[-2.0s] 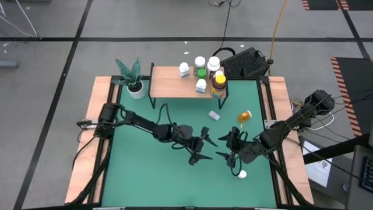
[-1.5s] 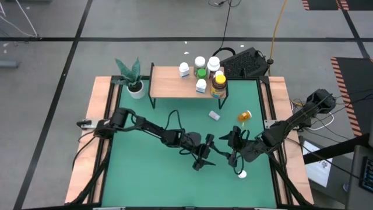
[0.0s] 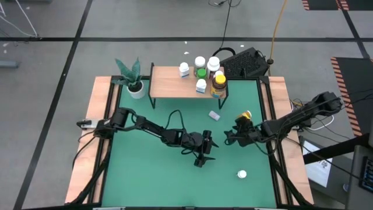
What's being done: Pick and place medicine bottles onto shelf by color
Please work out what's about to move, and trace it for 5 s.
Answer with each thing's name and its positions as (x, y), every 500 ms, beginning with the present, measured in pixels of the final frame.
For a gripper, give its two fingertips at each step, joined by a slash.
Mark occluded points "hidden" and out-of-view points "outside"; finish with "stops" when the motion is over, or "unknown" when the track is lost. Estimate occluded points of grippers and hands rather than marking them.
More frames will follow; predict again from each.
robot's right gripper: (224, 132)/(232, 127) (227, 123)/(236, 119) (238, 118)/(248, 116) (242, 120)/(253, 119) (245, 117)/(256, 117) (244, 118)/(255, 118) (240, 119)/(251, 118) (240, 118)/(251, 117) (239, 119)/(249, 117) (238, 113)/(248, 111) (237, 112)/(247, 110)

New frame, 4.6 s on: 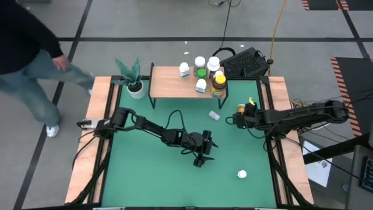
orange pill bottle with white cap: (242, 111) (243, 110) (241, 110) (235, 114) (226, 131) (224, 135) (223, 138) (222, 141) (221, 144) (220, 147) (220, 148)
robot's left gripper: (218, 148)/(215, 159) (218, 147)/(215, 159) (218, 147)/(215, 159) (217, 148)/(213, 159) (217, 145)/(214, 157) (213, 134)/(211, 146) (214, 137)/(211, 149) (215, 136)/(213, 148) (218, 137)/(216, 149) (219, 143)/(215, 156) (221, 144)/(217, 157)
robot's right gripper: (238, 112)/(248, 110) (239, 112)/(248, 111) (239, 113)/(244, 111) (234, 116)/(238, 113) (225, 135)/(226, 130) (224, 140)/(224, 134) (223, 142)/(223, 136) (221, 144)/(222, 137) (221, 148)/(220, 141) (220, 152)/(219, 145) (219, 151)/(218, 144)

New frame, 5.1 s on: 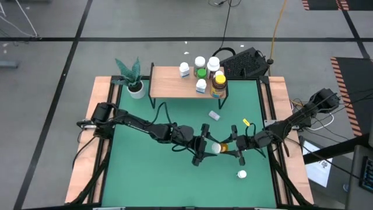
orange pill bottle with white cap: (220, 148) (220, 147) (220, 142) (219, 138) (218, 135) (217, 134) (198, 120) (182, 87) (182, 84) (182, 80) (184, 77)
robot's left gripper: (221, 144)/(217, 155) (220, 144)/(217, 153) (219, 139)/(218, 149) (218, 132)/(218, 141) (218, 130)/(218, 139) (217, 129)/(217, 138) (198, 114)/(199, 124) (181, 83)/(184, 91) (179, 75)/(183, 81) stops
robot's right gripper: (220, 152)/(218, 145) (220, 152)/(218, 145) (219, 150)/(218, 139) (218, 143)/(220, 133) (220, 143)/(221, 133) (220, 145)/(221, 135) (219, 141)/(222, 131) (217, 138)/(219, 129) stops

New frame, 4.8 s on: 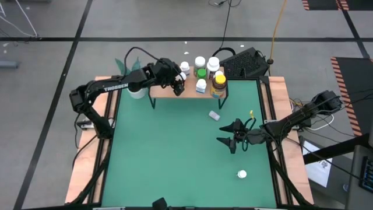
robot's left gripper: (180, 74)/(184, 80) (181, 75)/(186, 82) (181, 74)/(187, 83) (183, 74)/(188, 84) (196, 100)/(197, 110) (197, 109)/(197, 119) (197, 109)/(197, 119) (198, 108)/(199, 117) (204, 110)/(204, 120) (203, 112)/(203, 121) (202, 113)/(201, 122)
robot's right gripper: (216, 138)/(219, 129) (216, 138)/(219, 129) (216, 138)/(219, 129) (217, 138)/(220, 129) (217, 139)/(220, 131) (216, 138)/(218, 129) (215, 145)/(216, 134) (206, 156)/(208, 145) (207, 165)/(209, 153) (219, 167)/(221, 156) (223, 165)/(224, 154)

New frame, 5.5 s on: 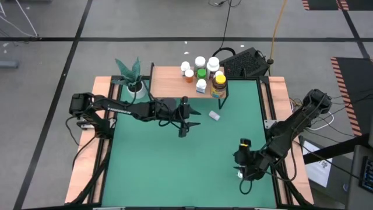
small white medicine bottle: (242, 174) (241, 176) (240, 177) (240, 177) (240, 177) (240, 177) (238, 177) (235, 175) (233, 174) (227, 169) (217, 158)
robot's left gripper: (201, 114)/(201, 123) (201, 115)/(201, 123) (201, 114)/(201, 123) (202, 121)/(202, 130) (202, 126)/(201, 136) (202, 122)/(202, 132) (202, 124)/(201, 133) (201, 125)/(201, 134) (201, 133)/(199, 142) (201, 137)/(198, 147) (208, 151)/(205, 160)
robot's right gripper: (234, 167)/(234, 156) (243, 163)/(244, 153) (247, 178)/(249, 170) (246, 179)/(247, 174) (248, 196)/(249, 192) (244, 195)/(244, 194) (241, 191)/(241, 191) (241, 191)/(241, 190) (236, 179)/(237, 172) (229, 175)/(229, 166) (220, 166)/(221, 160)

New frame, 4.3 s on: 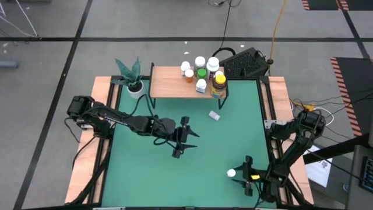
small white medicine bottle: (231, 173) (221, 162) (211, 152) (204, 148) (203, 148) (204, 146) (204, 145) (203, 144) (198, 136) (196, 122) (194, 107)
robot's left gripper: (199, 136)/(197, 146) (205, 148)/(202, 157) (209, 148)/(206, 157) (207, 143)/(204, 154) (206, 145)/(205, 152) (206, 143)/(205, 149) (207, 142)/(206, 149) (207, 142)/(206, 148) (202, 132)/(202, 138) (190, 117)/(190, 124) (195, 108)/(196, 115)
robot's right gripper: (232, 179)/(232, 170) (226, 173)/(226, 167) (208, 155)/(208, 149) (199, 151)/(199, 144) (199, 151)/(199, 144) (198, 150)/(200, 143) (200, 150)/(201, 143) (200, 152)/(201, 143) (203, 148)/(206, 139) stops

